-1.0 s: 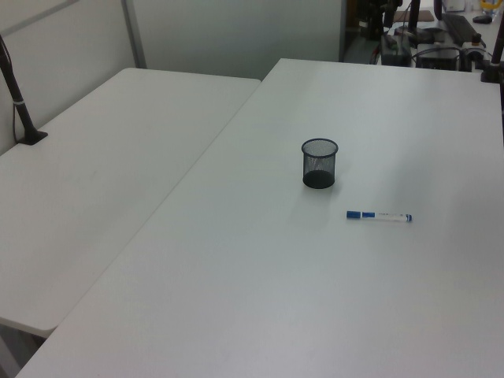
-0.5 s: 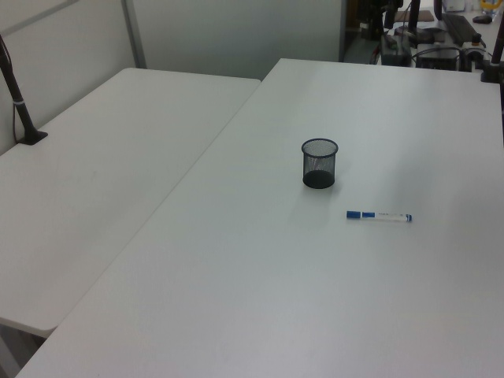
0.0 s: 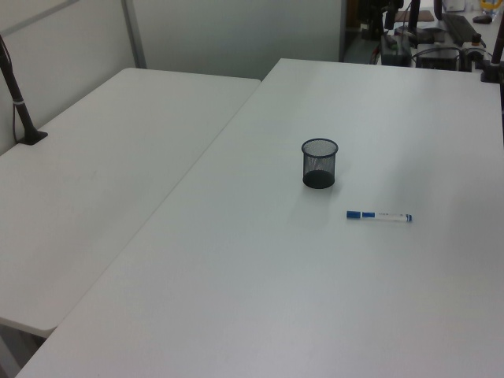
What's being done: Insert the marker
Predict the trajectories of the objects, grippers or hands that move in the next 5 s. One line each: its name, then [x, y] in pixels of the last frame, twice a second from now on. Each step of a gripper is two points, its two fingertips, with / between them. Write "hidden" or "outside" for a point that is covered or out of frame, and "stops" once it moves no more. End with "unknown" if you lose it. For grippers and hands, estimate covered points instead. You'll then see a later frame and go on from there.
blue and white marker: [379, 217] [379, 217] [379, 217] [379, 217] [379, 217] [379, 217] [379, 217] [379, 217] [379, 214] [379, 212] [395, 132]
gripper: [389, 30]/[367, 40] [388, 31]/[368, 41] [392, 49]/[378, 59] [393, 84]/[385, 95] [387, 119]/[384, 134] [369, 154]/[367, 172] [368, 188]/[371, 209] [369, 206]/[370, 223] [366, 213]/[366, 219] [366, 212]/[366, 216] [381, 133]/[381, 136]

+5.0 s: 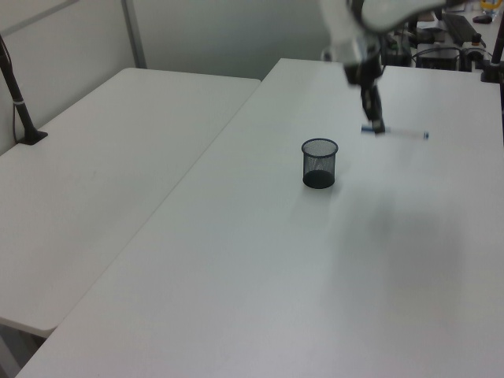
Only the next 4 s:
blue and white marker: [395, 132] [362, 87] [329, 89] [313, 122] [308, 138] [307, 141] [311, 147] [318, 156] [318, 156]
gripper: [381, 133]/[381, 136] [351, 80]/[349, 82] [321, 80]/[318, 82] [307, 110]/[304, 112] [302, 132]/[298, 134] [301, 130]/[297, 132] [306, 132]/[298, 137] [315, 130]/[306, 136] [357, 94]/[348, 105]

